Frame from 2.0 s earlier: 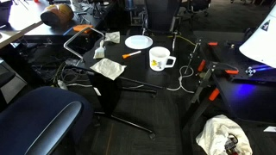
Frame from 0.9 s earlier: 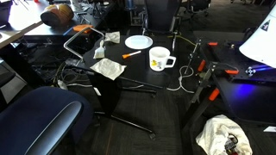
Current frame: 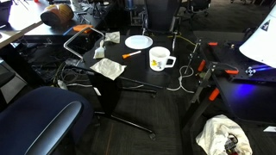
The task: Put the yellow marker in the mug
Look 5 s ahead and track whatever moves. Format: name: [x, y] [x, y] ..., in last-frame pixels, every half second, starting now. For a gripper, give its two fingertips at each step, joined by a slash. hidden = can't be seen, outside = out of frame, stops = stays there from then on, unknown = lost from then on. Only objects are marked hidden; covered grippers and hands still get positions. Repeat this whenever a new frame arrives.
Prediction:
white marker with orange-yellow cap: [132, 54] [132, 54] [132, 54] [132, 54] [132, 54] [132, 54] [132, 54] [132, 54] [132, 54] [131, 52] [129, 47]
gripper: outside outside outside/[139, 2] [126, 19]/[134, 26] [128, 33]/[136, 39] [128, 42]/[135, 48] [126, 48]/[132, 54] [125, 50]/[131, 56] [125, 51]/[131, 57] [126, 55]/[129, 58] [127, 56]/[128, 56]

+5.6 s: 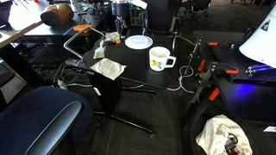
white marker with orange-yellow cap: [126, 40] [125, 27] [129, 21] [141, 23] [150, 24] [153, 27] [160, 31] [159, 35] [158, 39] [158, 46] [160, 56]
gripper: [121, 41]/[122, 42] [120, 27]/[121, 28] [122, 20]/[124, 20] [139, 21]/[141, 21] [145, 21]/[148, 21] [151, 26]/[154, 25] [159, 29]/[162, 28] [159, 34]/[162, 33] [153, 35]/[156, 35] [159, 41]/[162, 41] [155, 43]/[167, 40]

